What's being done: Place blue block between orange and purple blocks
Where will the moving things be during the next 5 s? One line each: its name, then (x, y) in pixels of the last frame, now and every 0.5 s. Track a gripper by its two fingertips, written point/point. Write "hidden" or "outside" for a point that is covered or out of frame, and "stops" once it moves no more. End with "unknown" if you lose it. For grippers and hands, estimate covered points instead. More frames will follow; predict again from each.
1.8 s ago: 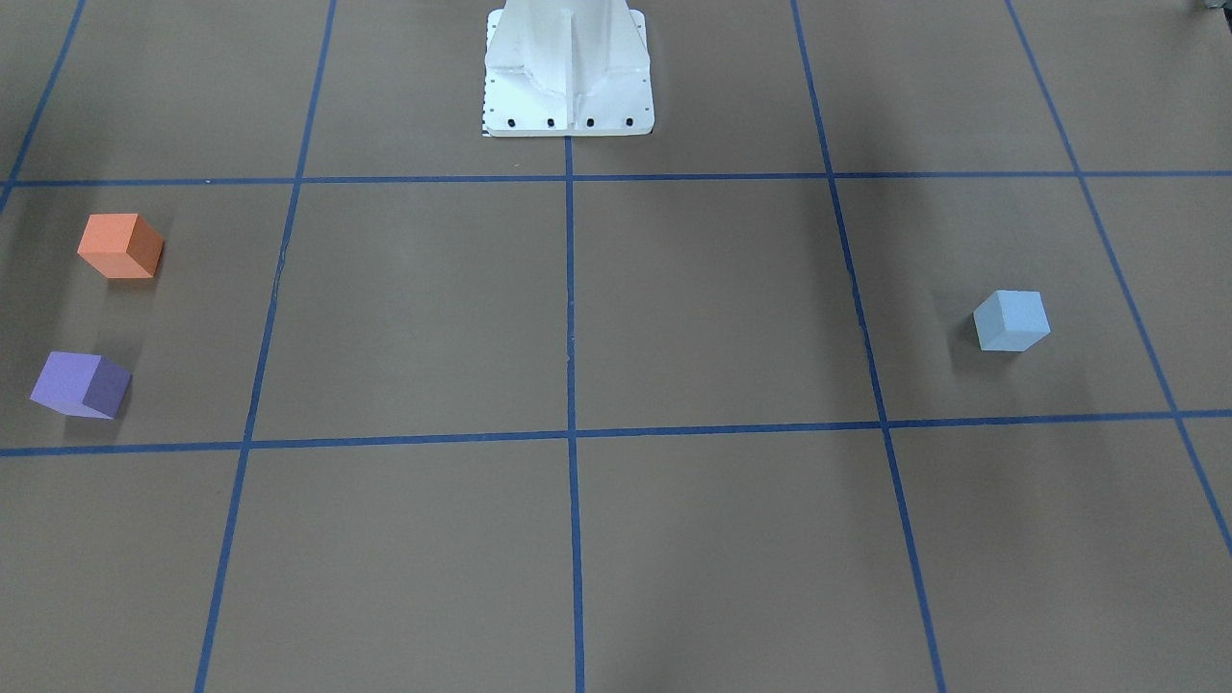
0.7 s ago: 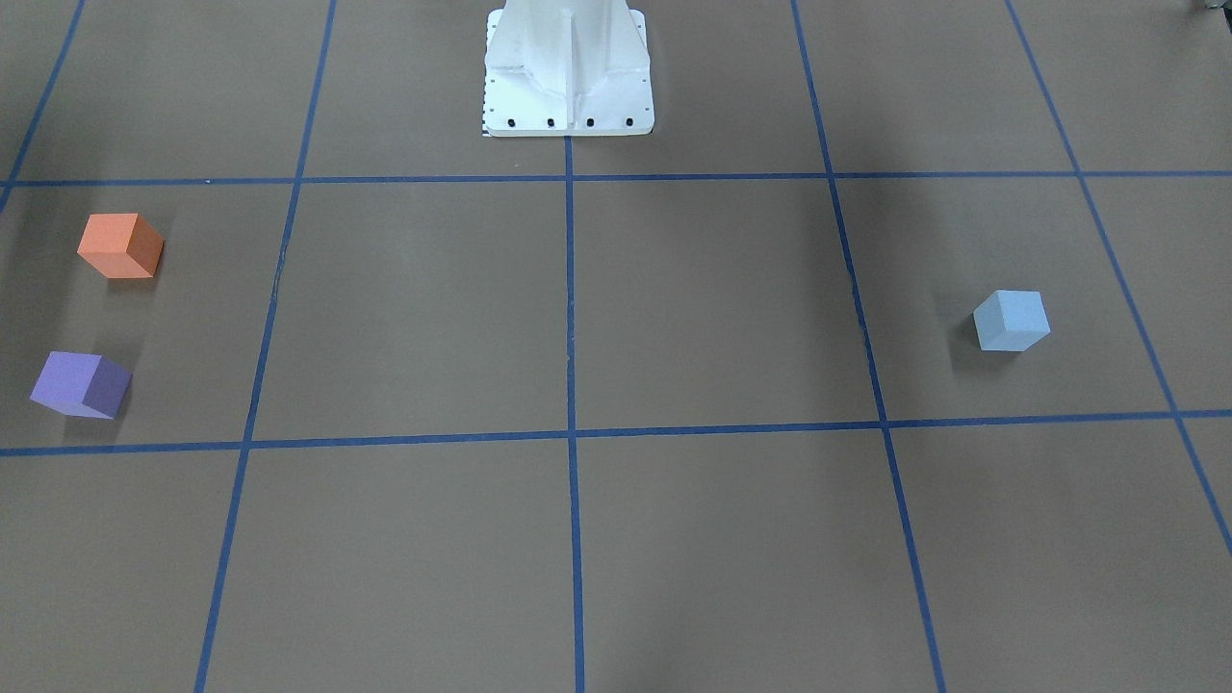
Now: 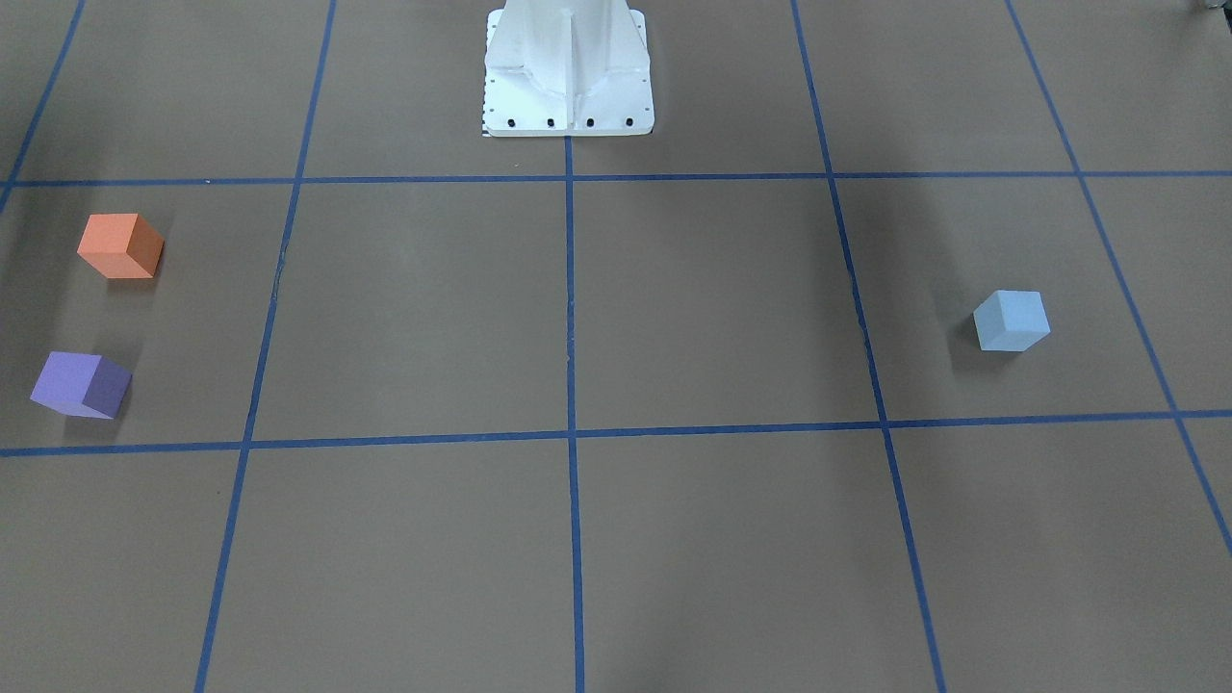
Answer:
light blue block: (1011, 320) (1011, 320) (1011, 320) (1011, 320) (1011, 320) (1011, 321) (996, 327) (915, 342) (712, 341) (585, 339) (578, 337)
robot's left gripper: outside (1193, 305)/(1122, 283) (1103, 318)/(1036, 304) (1079, 327)/(1012, 319) (1068, 327)/(1001, 319) (1044, 323)/(983, 316) (1029, 328)/(989, 324) (947, 348)/(903, 343) (734, 335)/(689, 333) (594, 335)/(555, 336) (604, 330)/(554, 331)

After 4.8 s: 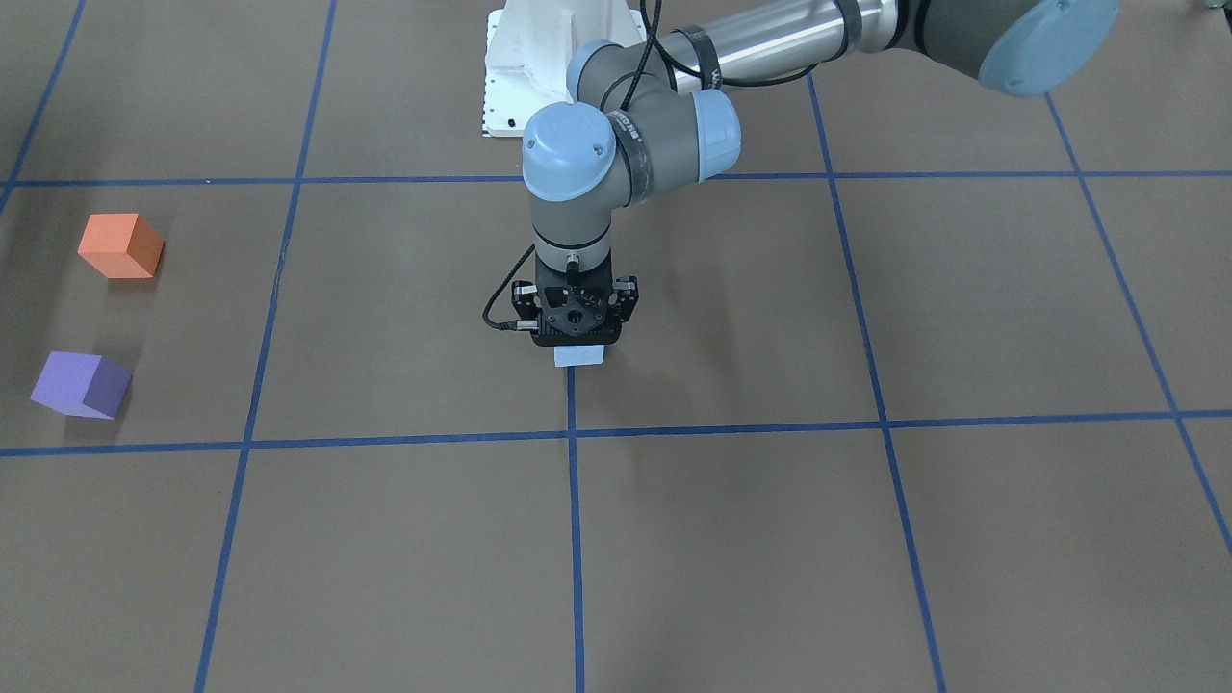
robot's left gripper: (598, 333)/(557, 334) (603, 319)/(534, 319) (701, 309)/(622, 297) (986, 323)/(896, 306) outside/(1163, 287) outside outside outside stops
robot's right gripper: outside outside outside outside outside (184, 333)/(93, 368) (449, 308)/(362, 317) (575, 323)/(496, 321) (601, 337)/(528, 334) (610, 342)/(540, 339) (608, 337)/(540, 335)

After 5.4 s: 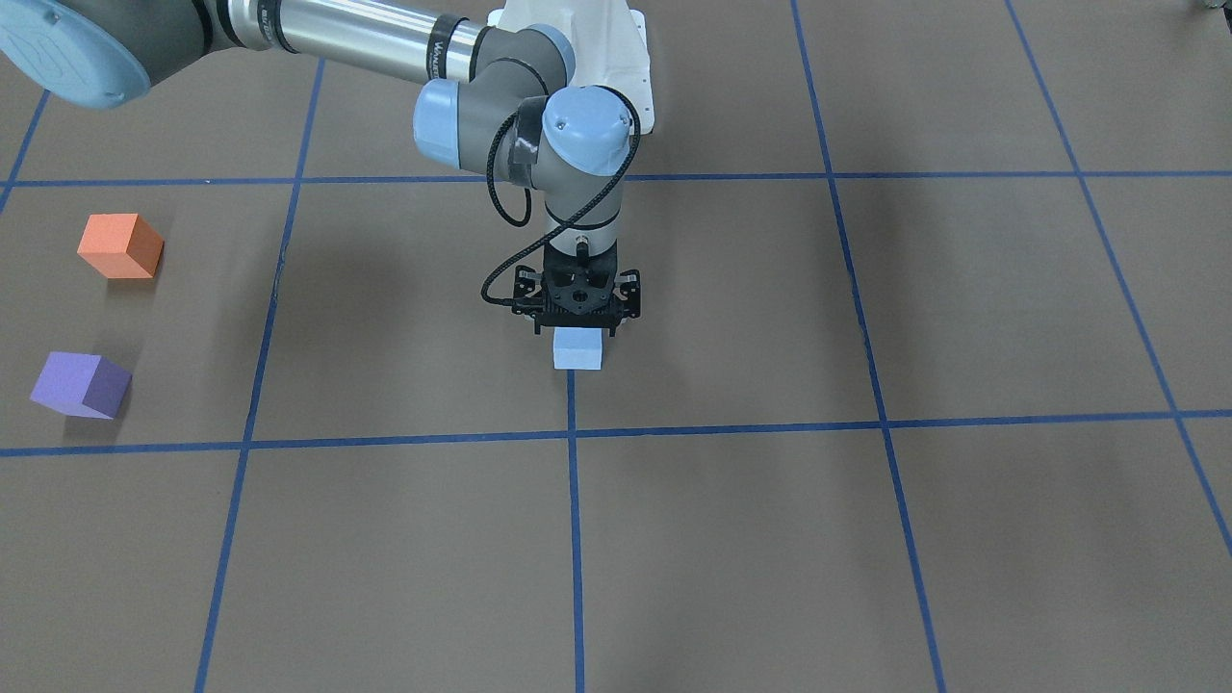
light blue block: (578, 337) (531, 366) (385, 366) (249, 344) (122, 319) (97, 308) (80, 302) (86, 307) (91, 312) stops
robot's right gripper: (602, 339)/(553, 339) (558, 362)/(514, 361) (390, 358)/(341, 361) (239, 342)/(191, 343) (141, 312)/(94, 314) (99, 293)/(54, 295) (97, 300)/(53, 300) (103, 310)/(55, 311) (120, 306)/(37, 308) (72, 304)/outside outside

